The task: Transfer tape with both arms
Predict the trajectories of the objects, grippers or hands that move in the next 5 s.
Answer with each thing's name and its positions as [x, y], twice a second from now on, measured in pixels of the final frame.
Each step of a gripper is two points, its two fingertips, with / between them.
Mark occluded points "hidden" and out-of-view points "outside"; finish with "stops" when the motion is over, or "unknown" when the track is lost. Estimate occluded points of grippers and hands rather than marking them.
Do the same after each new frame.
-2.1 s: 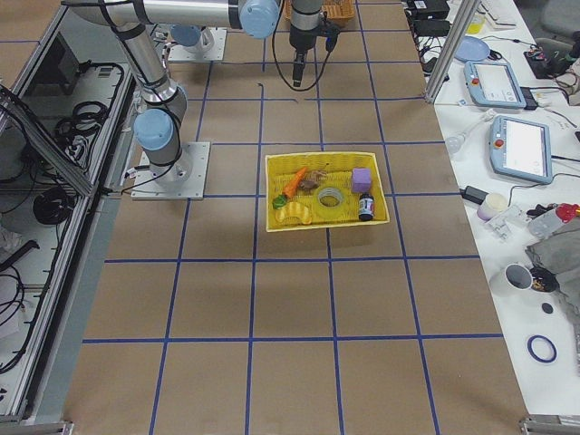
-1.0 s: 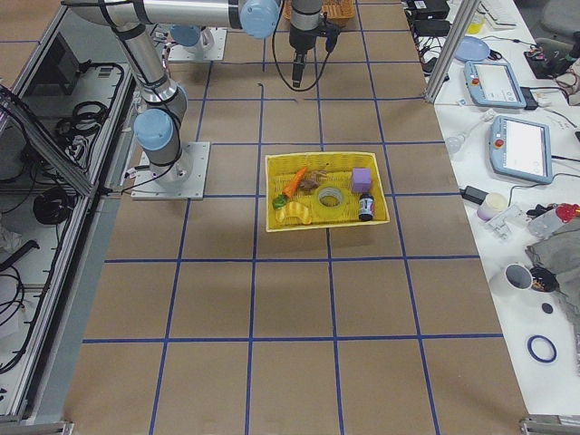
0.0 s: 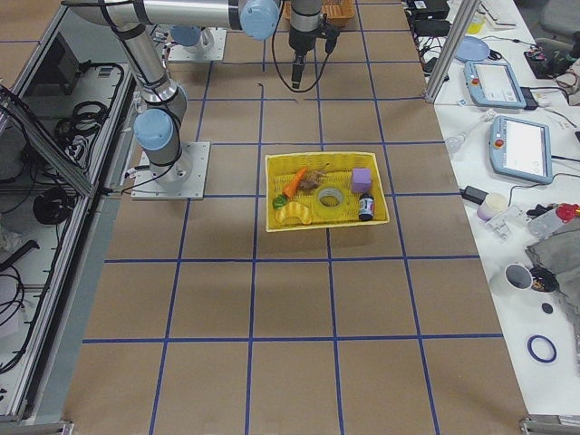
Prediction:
brown toy animal: [313, 180] [313, 180] [313, 180] [313, 180] [313, 180] [313, 180] [313, 180] [314, 181] [318, 182] [331, 182] [338, 183]
robot's right gripper: [300, 69]/[296, 88] [300, 69]/[296, 87] [300, 71]/[296, 89] [304, 83]/[301, 102] [311, 119]/[312, 140] [320, 158]/[327, 179] [315, 174]/[323, 194] [317, 179]/[324, 198] [318, 184]/[324, 200] [321, 192]/[322, 196] [324, 185]/[325, 190]

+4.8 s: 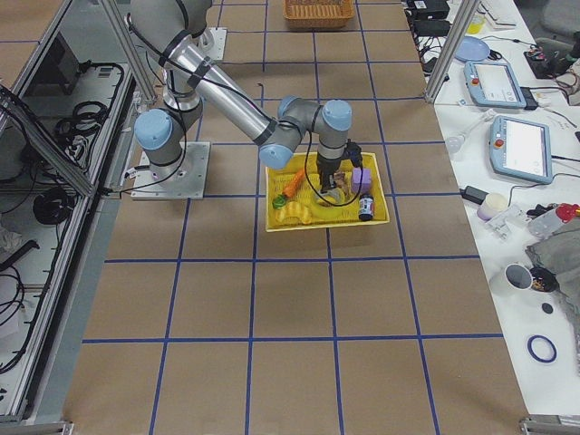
yellow tape roll: [332, 198] [332, 185] [328, 160] [323, 128] [318, 96] [310, 87] [303, 85] [295, 83] stops
robot's left gripper: outside outside outside outside outside outside outside outside/[312, 0] outside outside/[312, 0] [304, 5]/[304, 15]
robot's right gripper: [322, 189]/[324, 193] [325, 177]/[326, 181] [334, 140]/[334, 144] [332, 103]/[332, 106] [319, 80]/[319, 84] [312, 76]/[312, 79] [304, 73]/[303, 77] [296, 73]/[295, 77] [302, 61]/[299, 73] [328, 65]/[321, 82] [332, 89]/[328, 107]

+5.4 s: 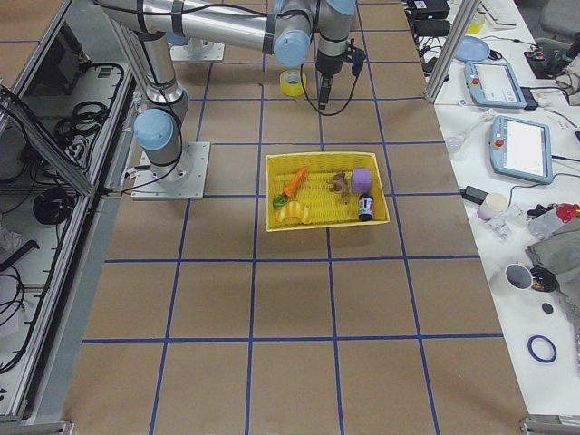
yellow tape roll: [293, 83] [293, 83] [293, 83] [294, 82] [296, 74] [302, 54] hidden hidden hidden hidden hidden
robot's left gripper: [294, 34]/[293, 45] [291, 52]/[289, 63] [296, 63]/[295, 74] [296, 72]/[295, 82] [296, 74]/[296, 77] [304, 51]/[304, 54] [311, 16]/[310, 19] outside outside [312, 7]/[311, 9] [316, 6]/[314, 10]
robot's right gripper: [325, 92]/[322, 110] [317, 79]/[315, 96] [315, 75]/[315, 92] stops

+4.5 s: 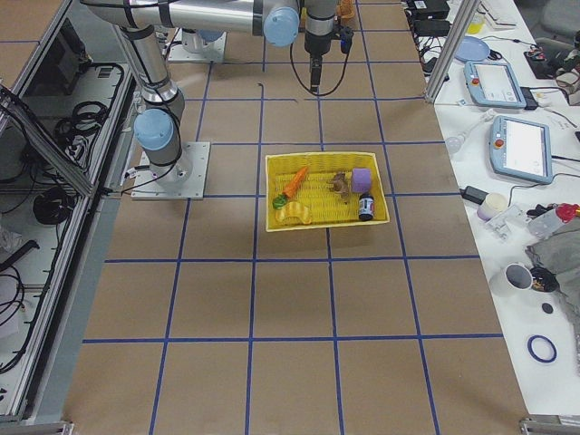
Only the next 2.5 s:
robot's left gripper: [312, 7]/[311, 9] [316, 6]/[314, 10] outside outside outside/[320, 6] outside/[312, 2]

